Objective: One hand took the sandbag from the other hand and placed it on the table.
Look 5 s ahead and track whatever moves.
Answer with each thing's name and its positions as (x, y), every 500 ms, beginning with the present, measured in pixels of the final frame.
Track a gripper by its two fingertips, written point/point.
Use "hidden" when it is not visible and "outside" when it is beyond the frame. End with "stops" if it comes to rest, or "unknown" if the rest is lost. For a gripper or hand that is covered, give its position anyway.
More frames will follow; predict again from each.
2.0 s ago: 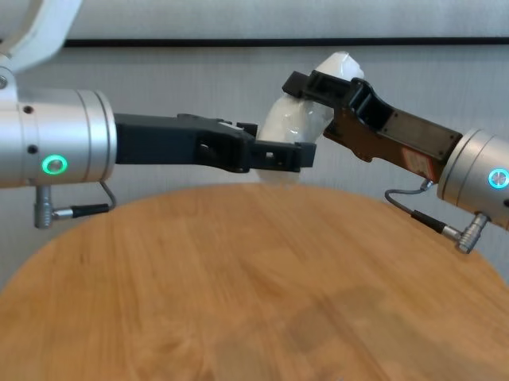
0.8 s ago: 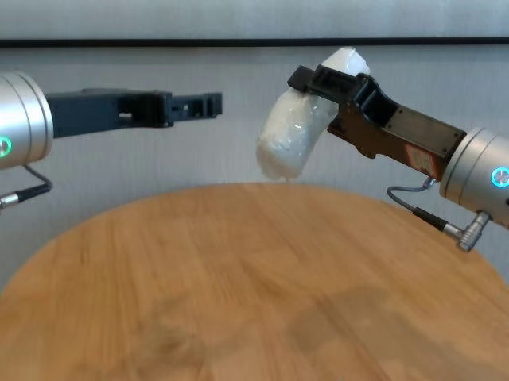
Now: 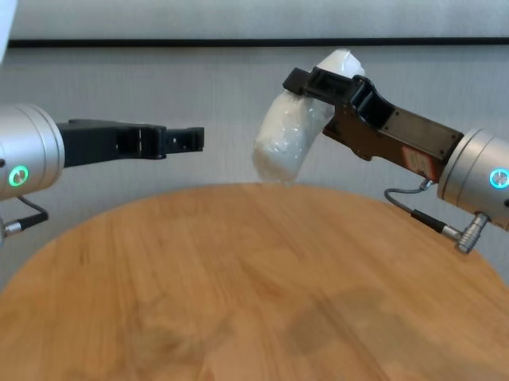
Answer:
white plastic-wrapped sandbag: (306, 114) (301, 122) (334, 148) (359, 177) (380, 212) (399, 245) (412, 267) (416, 275) (415, 277) (407, 276) (399, 276)
robot's right gripper: (286, 75)/(296, 99) (283, 87)/(296, 108) (304, 114)/(320, 132) (329, 148)/(345, 163) (348, 188)/(367, 199) (366, 225)/(386, 234) (381, 247)/(403, 254) (384, 254)/(406, 260) (382, 253)/(408, 261) (375, 250)/(414, 262) (372, 248)/(418, 262)

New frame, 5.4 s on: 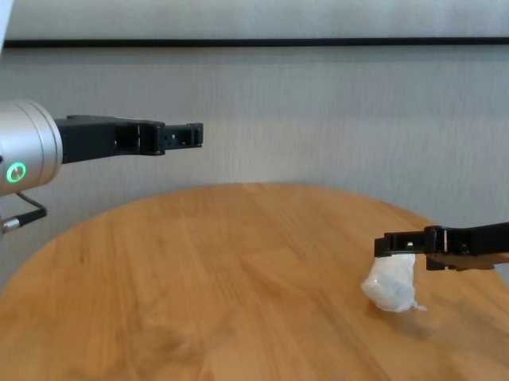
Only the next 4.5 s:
robot's right gripper: (369, 248)/(416, 262) (362, 245)/(408, 256) (336, 230)/(384, 232) (290, 203)/(340, 196) (255, 170)/(308, 159) (242, 143)/(295, 132) (226, 136)/(280, 125) (221, 138)/(275, 127) (223, 140)/(277, 129) (224, 141)/(278, 130)

